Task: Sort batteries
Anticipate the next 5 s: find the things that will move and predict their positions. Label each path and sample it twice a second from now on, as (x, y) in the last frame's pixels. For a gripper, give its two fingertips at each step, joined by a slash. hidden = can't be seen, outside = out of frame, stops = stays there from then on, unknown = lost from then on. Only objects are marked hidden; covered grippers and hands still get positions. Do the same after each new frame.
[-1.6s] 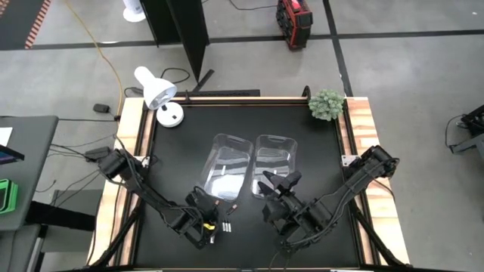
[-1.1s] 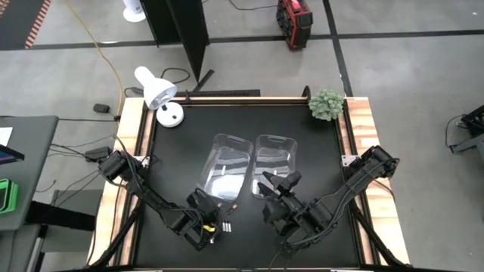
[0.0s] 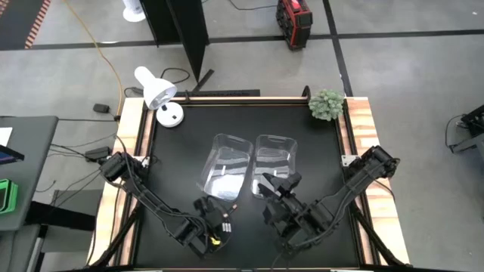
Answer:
black and copper battery: (222, 216) (244, 203) (261, 192) (263, 192) (264, 194) stops
left gripper: (222, 214)/(223, 218) (242, 202)/(243, 205) (258, 190)/(259, 194) (260, 189)/(261, 194) (252, 190)/(254, 201) (225, 203)/(230, 213) (224, 209)/(229, 218) (229, 204)/(234, 213) stops
right gripper: (258, 184)/(263, 173) (260, 187)/(266, 177) (264, 192)/(271, 182) (266, 196)/(273, 186) (267, 197)/(274, 187) (269, 202)/(276, 192) stops

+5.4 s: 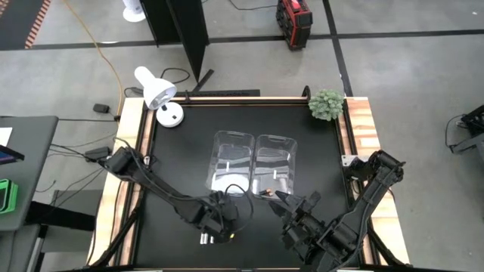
black and copper battery: hidden hidden hidden (235, 209) (236, 210) (237, 211) (240, 213) (243, 213) (247, 214) stops
left gripper: (231, 205)/(237, 215) (229, 203)/(234, 213) (228, 203)/(234, 213) (231, 204)/(235, 214) (233, 207)/(237, 213) (235, 210)/(237, 214) (238, 211)/(240, 215) (242, 212)/(243, 216) (245, 212)/(246, 216) stops

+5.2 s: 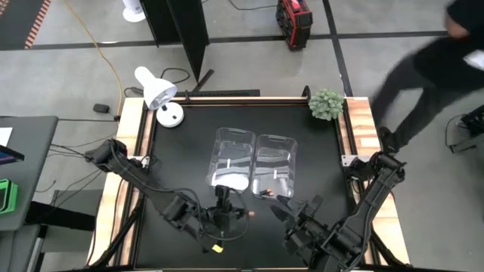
black and copper battery: (248, 214) (248, 210) (253, 183) (259, 173) (260, 178) (259, 184) (257, 190) stops
left gripper: (247, 212)/(247, 216) (247, 209)/(247, 212) (252, 181)/(253, 185) (258, 172)/(259, 175) (259, 176)/(259, 180) (242, 178)/(244, 186) (226, 181)/(229, 193) (219, 184)/(223, 195) (213, 186)/(217, 196) (210, 180)/(212, 192) (217, 165)/(218, 177)
right gripper: (270, 206)/(277, 196) (270, 206)/(277, 196) (270, 206)/(277, 196) (270, 206)/(277, 196) (270, 206)/(277, 196) (270, 208)/(277, 198) (271, 211)/(277, 200) (266, 208)/(271, 197) (263, 207)/(268, 195) (268, 213)/(272, 201) (265, 209)/(264, 196)

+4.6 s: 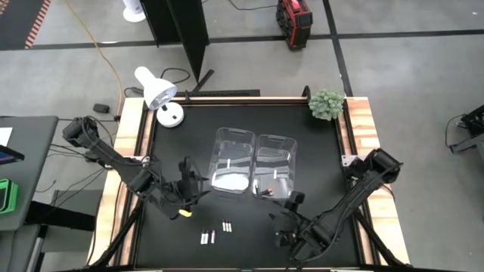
left gripper: (209, 179)/(211, 191) (219, 161)/(220, 174) (223, 157)/(224, 169) (222, 162)/(222, 175) (221, 172)/(219, 184) (214, 187)/(211, 199) (206, 213)/(201, 223) (205, 222)/(200, 231) (208, 225)/(202, 234) (211, 227)/(204, 236) (217, 231)/(209, 240)
right gripper: (268, 215)/(273, 202) (264, 207)/(262, 195) (259, 195)/(261, 183) (252, 196)/(254, 182) (252, 209)/(253, 196) (266, 224)/(266, 210) (263, 221)/(263, 207) (252, 216)/(252, 202) (247, 215)/(246, 201) (242, 214)/(240, 200) (242, 212)/(240, 199)

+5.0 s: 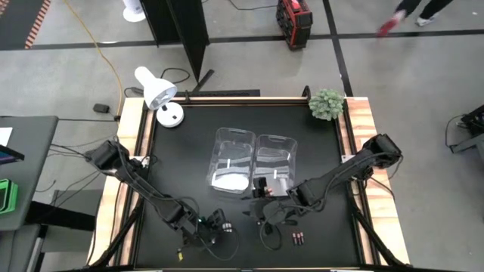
silver and black battery: hidden hidden hidden (178, 246) (167, 250) (162, 252) (164, 251) (169, 249) (176, 246) (183, 243) (190, 240)
silver and black battery: (213, 236) hidden (219, 235) (221, 232) (225, 227) (218, 224) (212, 214) (214, 176) (222, 147) (225, 143) (226, 144)
left gripper: (217, 231)/(209, 240) (218, 231)/(212, 240) (219, 232)/(216, 236) (222, 230)/(219, 233) (226, 224)/(223, 228) (220, 221)/(216, 225) (213, 211)/(209, 214) (214, 174)/(213, 177) (221, 145)/(221, 149) (225, 139)/(225, 145) (226, 139)/(227, 146)

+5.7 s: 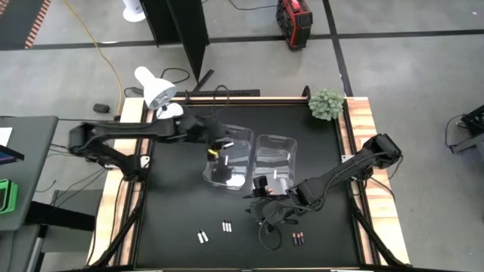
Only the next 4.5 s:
left gripper: (228, 138)/(228, 149) (205, 178)/(202, 190) (199, 217)/(193, 227) (201, 228)/(195, 237) (202, 229)/(195, 238) stops

